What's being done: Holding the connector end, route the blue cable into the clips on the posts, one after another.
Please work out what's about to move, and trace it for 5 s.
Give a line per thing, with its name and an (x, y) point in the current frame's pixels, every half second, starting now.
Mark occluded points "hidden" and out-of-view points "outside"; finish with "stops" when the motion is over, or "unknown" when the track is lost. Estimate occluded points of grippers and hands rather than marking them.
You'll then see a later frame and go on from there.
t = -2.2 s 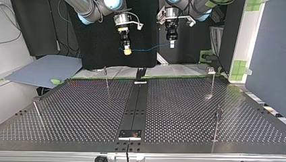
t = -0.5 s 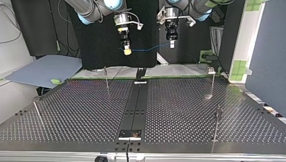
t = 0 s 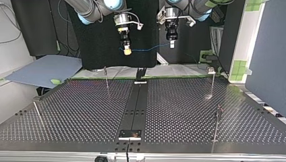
blue cable: (163, 45) (163, 45) (163, 45) (163, 45) (163, 44) (164, 43) (163, 43) (162, 43) (165, 46) (169, 50) (175, 59)
robot's left gripper: (172, 47) (172, 47) (172, 47) (172, 47) (172, 46) (173, 45) (173, 45) (173, 45) (174, 48) (180, 50) (184, 63)
robot's right gripper: (128, 51) (128, 51) (128, 51) (128, 51) (128, 51) (128, 51) (126, 49) (126, 45) (129, 50) (133, 60) (135, 66)

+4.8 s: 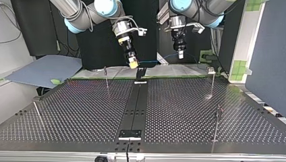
blue cable: (172, 55) (179, 64) (187, 72) (195, 76) (202, 81) (208, 88) (215, 96) (214, 98) (214, 99) (214, 102) (216, 103)
robot's left gripper: (181, 57) (189, 69) (202, 76) (214, 81) (215, 86) (226, 94) (239, 102) (235, 106) (232, 106) (231, 110) (236, 114)
robot's right gripper: (134, 65) (137, 71) (139, 77) (144, 81) (152, 88) (156, 89) (159, 93) (163, 95) (168, 96) stops

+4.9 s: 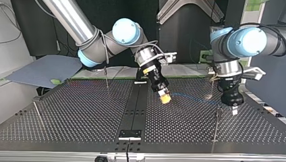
blue cable: (215, 103) (216, 104) (217, 108) (217, 111) (216, 111) (214, 112) (214, 113) (213, 113) (213, 114) stops
robot's left gripper: (235, 113) (238, 117) (238, 122) (242, 125) (237, 128) (235, 128) (234, 126) (233, 125) (228, 118) (223, 104) (222, 98)
robot's right gripper: (167, 97) (166, 98) (163, 103) (164, 105) (160, 109) (161, 115) (157, 117) (157, 117) (155, 117) stops

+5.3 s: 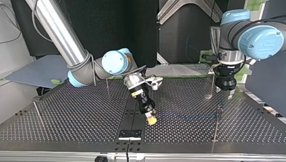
robot's left gripper: (225, 94) (227, 93) (221, 95) (222, 99) (223, 99) (216, 100) (201, 108) (197, 113) (199, 118) (198, 120) (199, 121)

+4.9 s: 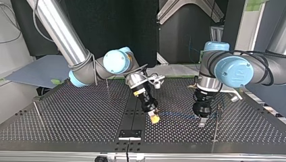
blue cable: (213, 116) (213, 116) (212, 116) (212, 116) (212, 116) (212, 116) (212, 115) (211, 114) (210, 112) (209, 111) (207, 110)
robot's left gripper: (200, 121) (199, 121) (201, 122) (204, 121) (204, 122) (204, 122) (203, 121) (201, 121) (194, 117) (186, 112) (182, 109)
robot's right gripper: (156, 117) (156, 116) (156, 116) (155, 116) (155, 116) (155, 116) (154, 115) (153, 116) (151, 116) (147, 113) (142, 106)

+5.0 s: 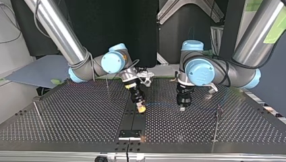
blue cable: (207, 110) (205, 109) (202, 109) (199, 107) (195, 106) (190, 101) (185, 97) (182, 93) (179, 90) (177, 88) (174, 86)
robot's left gripper: (182, 109) (177, 105) (171, 99) (165, 91) (156, 85) (146, 77) (139, 70) (134, 66) (131, 61) (129, 57) (125, 55)
robot's right gripper: (142, 106) (138, 96) (135, 88) (131, 83) (126, 77) (121, 72) (116, 66) (112, 63) (108, 60) (103, 57) (99, 57)

